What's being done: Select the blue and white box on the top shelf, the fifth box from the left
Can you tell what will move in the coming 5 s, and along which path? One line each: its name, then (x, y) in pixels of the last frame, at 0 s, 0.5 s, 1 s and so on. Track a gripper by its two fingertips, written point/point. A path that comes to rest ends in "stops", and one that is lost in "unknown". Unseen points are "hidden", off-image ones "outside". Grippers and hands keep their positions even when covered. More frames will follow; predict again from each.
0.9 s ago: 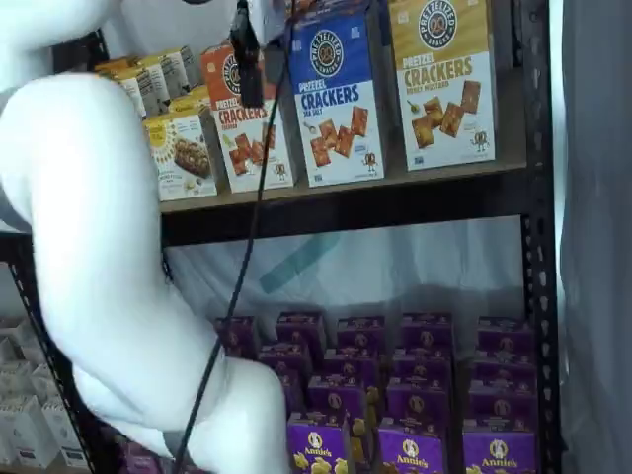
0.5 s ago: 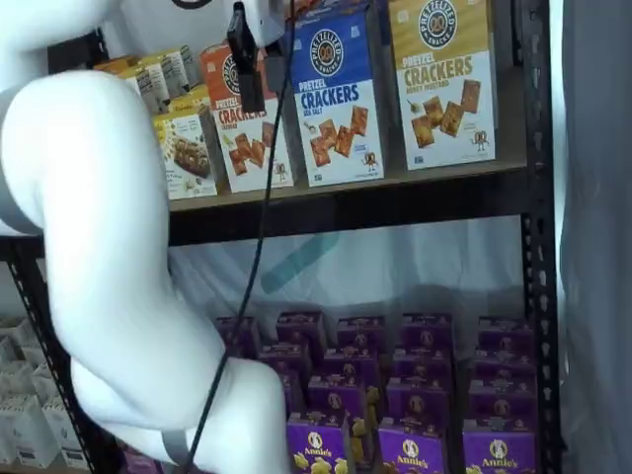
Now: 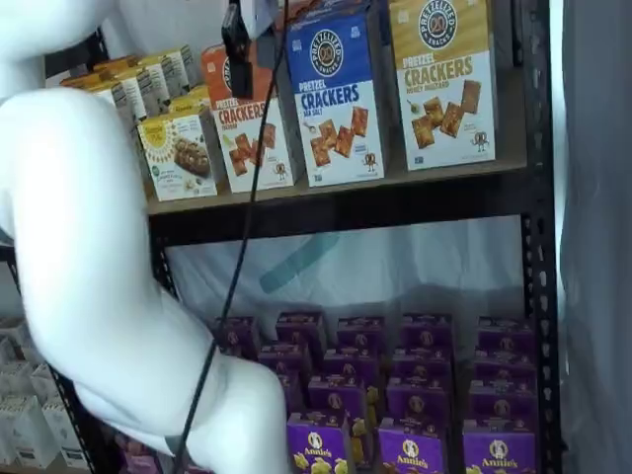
robot gripper: (243, 97)/(266, 67) (247, 76)/(272, 54) (256, 57)/(280, 39) (268, 46)/(290, 28) (277, 44)/(298, 25) (285, 42)/(306, 23) (293, 43)/(313, 24) (300, 48)/(319, 28) (301, 44)/(321, 26) (309, 43)/(327, 27) (314, 44)/(332, 29)

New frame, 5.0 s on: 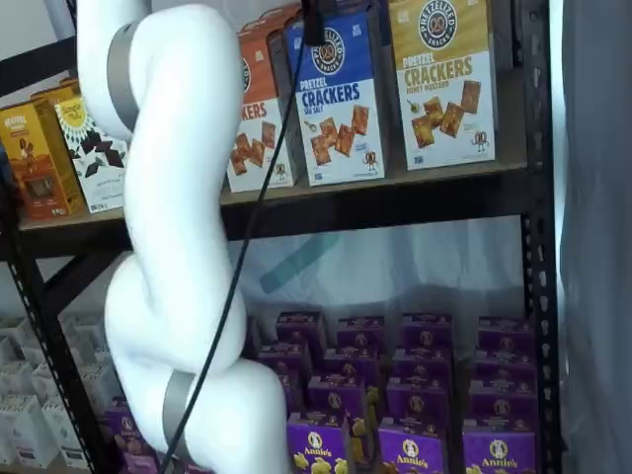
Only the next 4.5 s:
blue and white pretzel crackers box: (338, 99) (338, 99) (338, 99) (337, 99) (337, 100) (337, 101) (333, 102) (321, 107) (309, 118) (300, 138)
robot gripper: (314, 44)/(332, 29) (316, 53)/(332, 37) (318, 60)/(329, 46) (317, 61)/(328, 48) (316, 62)/(327, 49) (315, 62)/(327, 50) (312, 64)/(324, 52) (299, 66)/(312, 54) (284, 75)/(299, 63) (274, 95)/(290, 81)

